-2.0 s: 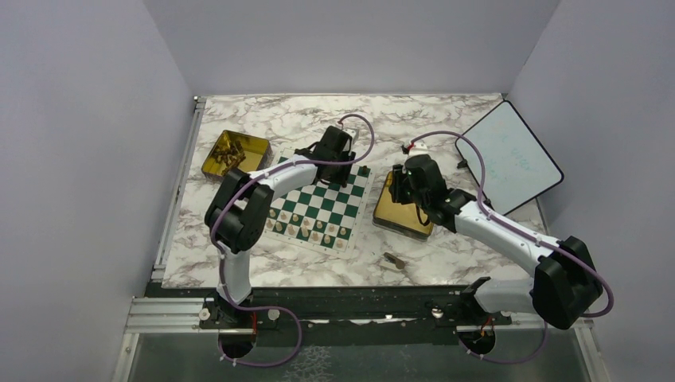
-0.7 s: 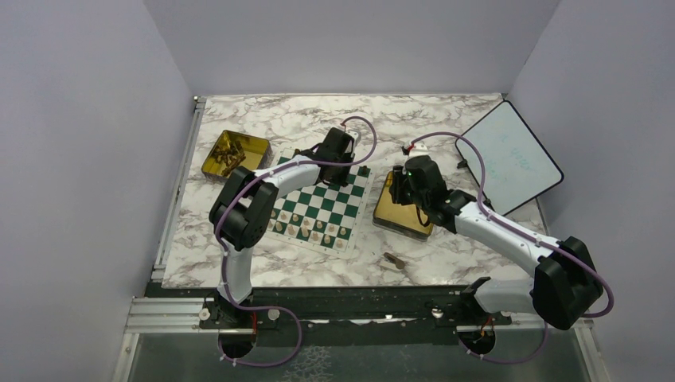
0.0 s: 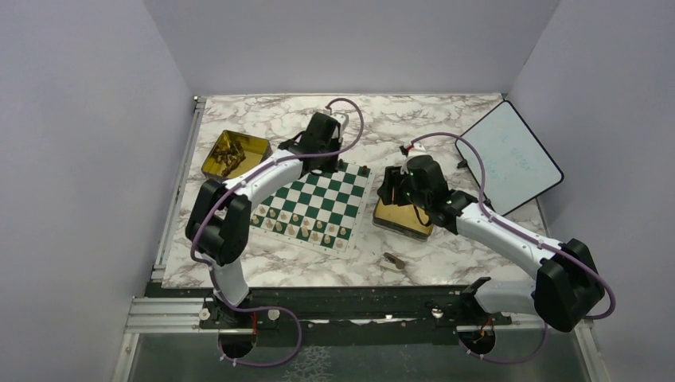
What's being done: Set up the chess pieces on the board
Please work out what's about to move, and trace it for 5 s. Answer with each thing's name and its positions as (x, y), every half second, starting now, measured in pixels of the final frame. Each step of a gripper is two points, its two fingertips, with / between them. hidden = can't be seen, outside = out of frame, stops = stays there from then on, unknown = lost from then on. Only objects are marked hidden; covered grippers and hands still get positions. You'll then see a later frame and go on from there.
robot's left gripper: (332, 164)/(335, 165) (276, 135)/(279, 135) (276, 139)/(279, 139) (279, 141)/(282, 141) (284, 141)/(287, 141) (286, 148)/(289, 148) (285, 149)/(290, 149) (284, 148)/(291, 148) (273, 132)/(283, 133) (242, 133)/(251, 132) (233, 139)/(242, 138)

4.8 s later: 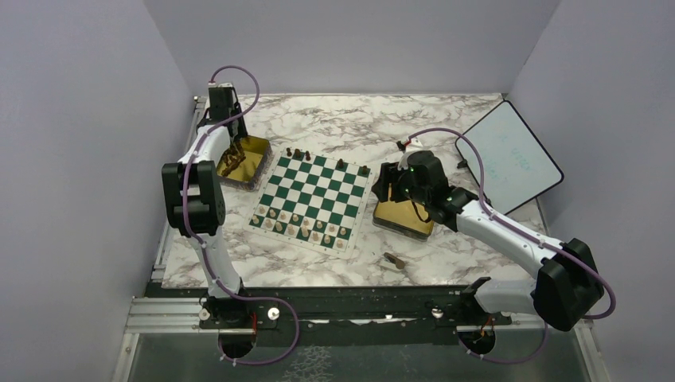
dark chess knight: (235, 154) (235, 154) (235, 154) (235, 154) (236, 152) hidden hidden hidden hidden hidden (351, 166)
robot's left gripper: (231, 134)/(240, 132) (234, 143)/(243, 142) (235, 142)/(240, 141) (236, 142)/(240, 141) (237, 143)/(240, 142) (235, 138)/(238, 138) (272, 129)/(275, 129) (322, 141)/(325, 141) (348, 152)/(352, 154) (352, 160)/(355, 161) (351, 161)/(354, 162)

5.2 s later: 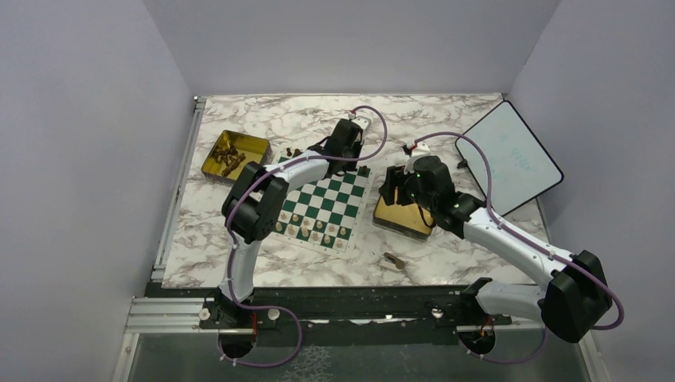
robot's left gripper: (351, 161)/(354, 162) (351, 162)/(354, 164) (348, 162)/(356, 166) (345, 155)/(356, 159) (297, 135)/(310, 136) (240, 142)/(250, 140) (226, 152)/(235, 152) (232, 154)/(241, 155) (232, 161)/(241, 162) (237, 161)/(240, 161) (236, 145)/(240, 145)

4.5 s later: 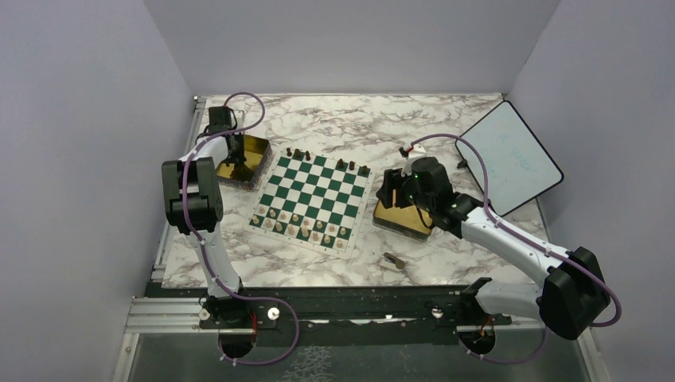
tall dark chess piece: (238, 163) (244, 152) (267, 147) (309, 157) (324, 170) (326, 174) (326, 174) (333, 171) (336, 163) (336, 151) (336, 149)
tall dark chess piece: (234, 171) (235, 164) (258, 161) (300, 172) (315, 184) (317, 186) (315, 186) hidden (347, 155) (351, 145) (353, 142)
robot's left gripper: (237, 161)/(240, 161) (237, 145)/(240, 144) (263, 133)/(267, 133) (311, 162)/(313, 163) (327, 170)/(330, 172) (328, 172)/(330, 173) (327, 172)/(330, 174) (318, 163)/(333, 171) (317, 152)/(331, 151) (316, 146)/(324, 140) (323, 147)/(326, 140)
robot's right gripper: (378, 193)/(396, 188) (375, 191)/(392, 188) (365, 179)/(379, 177) (342, 158)/(348, 157) (326, 163)/(331, 163) (326, 165)/(331, 165) (328, 167)/(329, 167) (342, 160)/(343, 160) (357, 148)/(357, 148) (363, 138)/(363, 139) (364, 137)/(364, 137)

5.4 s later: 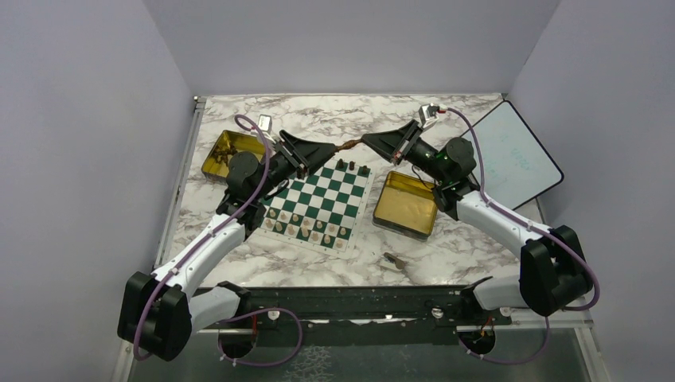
tall dark chess piece: (336, 149) (336, 149) (339, 154) (328, 150) (321, 148) (328, 153) (330, 157) stops
tall dark chess piece: (353, 142) (353, 144) (368, 150) (378, 162) (386, 171) (387, 172) (389, 171) (389, 171) (389, 171) (388, 169) (385, 165)
robot's left gripper: (333, 150)/(334, 144) (334, 148)/(334, 146) (332, 153)/(333, 152) (319, 133)/(322, 133) (319, 145)/(322, 146) (326, 149)/(329, 150) (329, 155)/(332, 156) (328, 157)/(331, 158) (328, 159)/(331, 160) (325, 158)/(335, 161) (320, 144)/(333, 146)
robot's right gripper: (364, 136)/(364, 137) (364, 138)/(364, 138) (373, 146)/(373, 146) (384, 163)/(384, 163) (389, 167)/(390, 167) (391, 167)/(391, 167) stops

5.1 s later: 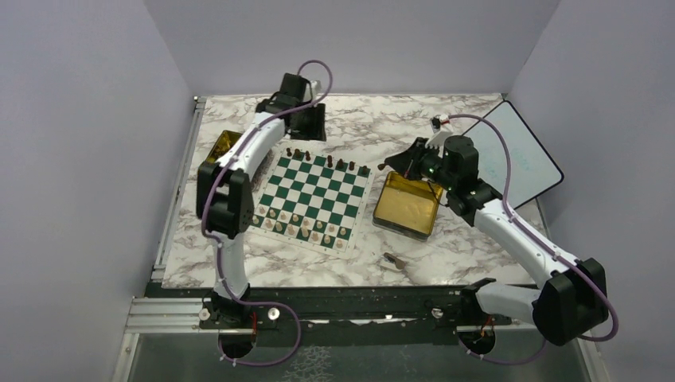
tall dark chess piece: (385, 165) (363, 154) (326, 150) (321, 149) (320, 154) (319, 159) stops
robot's left gripper: (310, 138)/(324, 139) (266, 159)/(289, 154) (255, 174)/(284, 173) (250, 175)/(280, 175) stops
robot's right gripper: (389, 159)/(389, 159) (367, 145)/(367, 145) (327, 145)/(327, 145) (323, 145)/(324, 144) (319, 147)/(320, 146) (316, 152)/(317, 152) (317, 156)/(319, 155) (316, 157)/(320, 155) (314, 155)/(320, 152) (312, 153)/(321, 149) (317, 147)/(329, 141)

